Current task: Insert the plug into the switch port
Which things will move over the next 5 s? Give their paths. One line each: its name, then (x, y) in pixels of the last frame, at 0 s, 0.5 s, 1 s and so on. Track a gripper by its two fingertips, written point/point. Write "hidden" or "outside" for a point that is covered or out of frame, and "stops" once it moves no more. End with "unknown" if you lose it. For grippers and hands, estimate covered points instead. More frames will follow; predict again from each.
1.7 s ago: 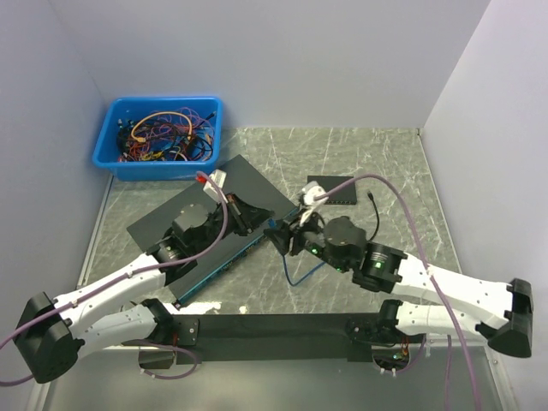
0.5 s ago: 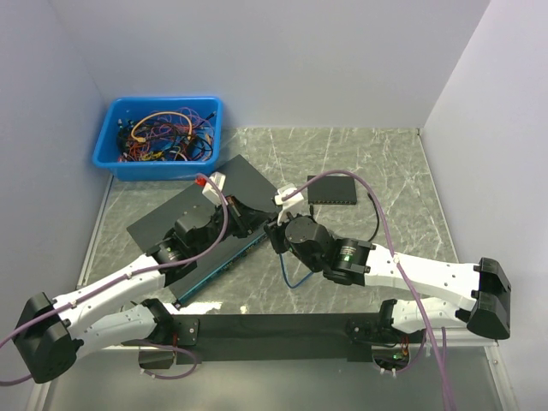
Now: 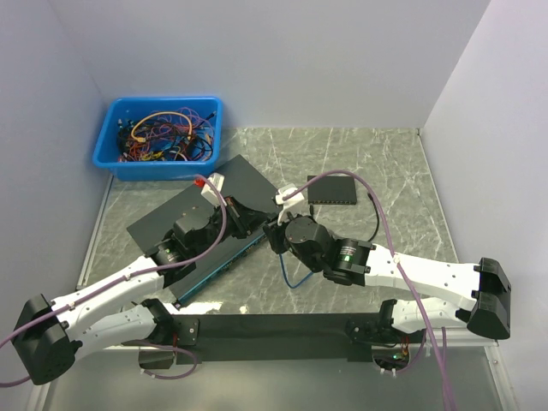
blue ethernet cable: (303, 270) (305, 270) (306, 270) (307, 272) (312, 278) (318, 283) stops
robot's left gripper: (269, 213)/(269, 213) (268, 213)/(268, 213) (268, 214)/(268, 214) (229, 200)/(245, 193) (201, 189)/(213, 179) (198, 176)/(209, 168) stops
robot's right gripper: (264, 227)/(270, 224) (265, 227)/(272, 223) (266, 228)/(269, 226) (294, 228)/(296, 228) (285, 236)/(288, 236) (277, 233)/(280, 232) (277, 234)/(280, 234) (282, 244)/(284, 243) (278, 234)/(280, 234) (280, 233)/(282, 233) (281, 231)/(284, 231)

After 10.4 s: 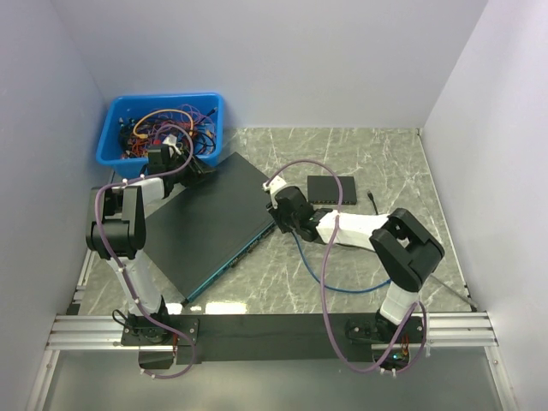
blue ethernet cable: (329, 281) (329, 281) (329, 281) (328, 281) (325, 283) (317, 287) stops
large dark network switch: (213, 223) (213, 223) (213, 223) (213, 223) (209, 225) (202, 229) stops
small black network switch: (331, 190) (331, 190) (331, 190) (331, 190) (331, 190) (331, 190) (331, 190) (331, 190) (331, 190) (331, 190) (319, 195)
robot's left gripper: (206, 177)/(213, 170) (206, 177)/(214, 170) (197, 180)/(209, 172) (197, 185)/(210, 177) (193, 175)/(207, 168) (201, 176)/(216, 169) (255, 167)/(269, 164) (296, 177)/(309, 176) (300, 186)/(313, 185) (303, 187)/(315, 185) (298, 210)/(311, 209)
robot's right gripper: (278, 220)/(285, 215) (275, 197)/(285, 193) (280, 175)/(292, 174) (273, 191)/(284, 191) (266, 196)/(276, 195) (258, 206)/(270, 204) (320, 178)/(336, 183) (345, 198)/(359, 205) (349, 189)/(362, 198) (344, 187)/(355, 195) (332, 186)/(341, 191)

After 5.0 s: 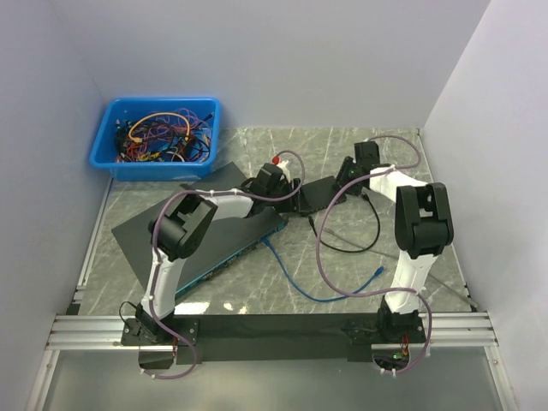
black ethernet cable: (351, 236) (351, 236) (351, 236) (351, 236) (351, 237) (349, 239) (344, 247) (329, 241) (320, 234) (306, 239) (298, 241)
robot's left gripper: (298, 210)/(310, 209) (293, 213)/(306, 212) (285, 203)/(298, 202) (266, 199)/(279, 197) (262, 201)/(275, 198) (260, 201)/(273, 198) (266, 197)/(275, 196) (279, 199)/(282, 202) (288, 210)/(289, 215) (285, 213)/(285, 220) (290, 228)/(288, 238)
robot's right gripper: (332, 186)/(341, 191) (320, 179)/(332, 183) (311, 182)/(324, 184) (310, 216)/(320, 216) (311, 222)/(314, 222) (311, 224)/(312, 224) (305, 229)/(307, 229) (298, 229)/(300, 228) (297, 231)/(299, 230) (294, 243)/(295, 241) (291, 245)/(292, 243)

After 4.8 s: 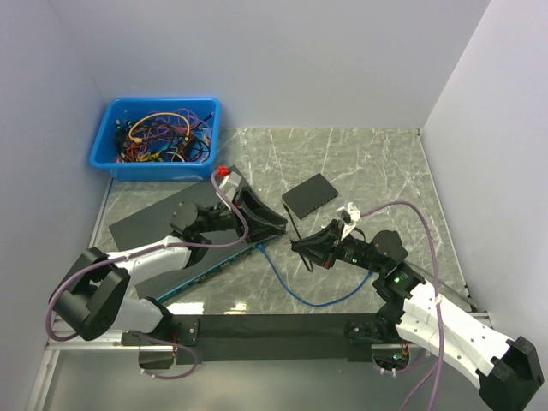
black ethernet cable: (300, 242) (295, 239) (297, 241) (296, 254) (282, 271) (265, 287) (258, 293) (258, 287) (328, 247) (379, 230) (366, 235)
robot's left gripper: (287, 221)/(285, 230) (293, 234)/(291, 244) (290, 229)/(288, 240) (284, 222)/(284, 232) (276, 210)/(278, 220) (267, 207)/(270, 218) (260, 205)/(264, 215) (258, 203)/(262, 212) (256, 200)/(261, 208) (256, 199)/(262, 206) (260, 177)/(266, 179)
robot's right gripper: (292, 246)/(293, 244) (291, 244)/(291, 242) (293, 245)/(293, 243) (294, 251)/(295, 249) (276, 289)/(276, 286) (258, 317)/(258, 314) (249, 336)/(249, 333) (247, 333)/(247, 330) (290, 230)/(292, 228) (353, 186)/(356, 186) (331, 202)/(333, 202)

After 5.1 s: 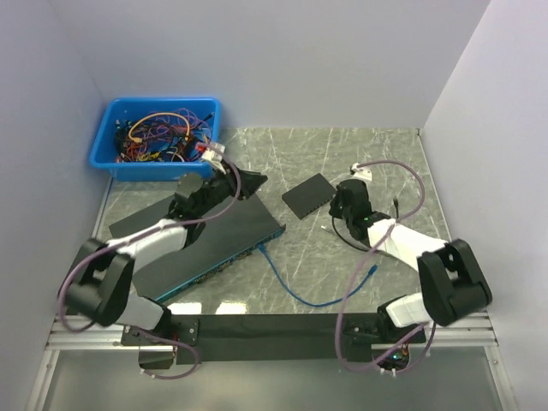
small black network switch: (310, 196) (310, 196) (307, 196) (294, 197) stops
black ethernet cable: (364, 235) (377, 223) (371, 213) (357, 216) (348, 224) (339, 232) (343, 240) (341, 239) (339, 238) stops
robot's left gripper: (261, 174)/(266, 176) (277, 167)/(282, 167) (276, 170)/(282, 170) (275, 168)/(283, 167) (273, 178)/(282, 177) (275, 181)/(282, 180) stops
robot's right gripper: (333, 203)/(335, 203) (348, 180)/(350, 181) (337, 184)/(339, 185) (322, 188)/(324, 189) (315, 194)/(317, 194) (297, 215)/(299, 215) (304, 231)/(306, 230) (300, 226)/(302, 225) (296, 221)/(298, 221) stops

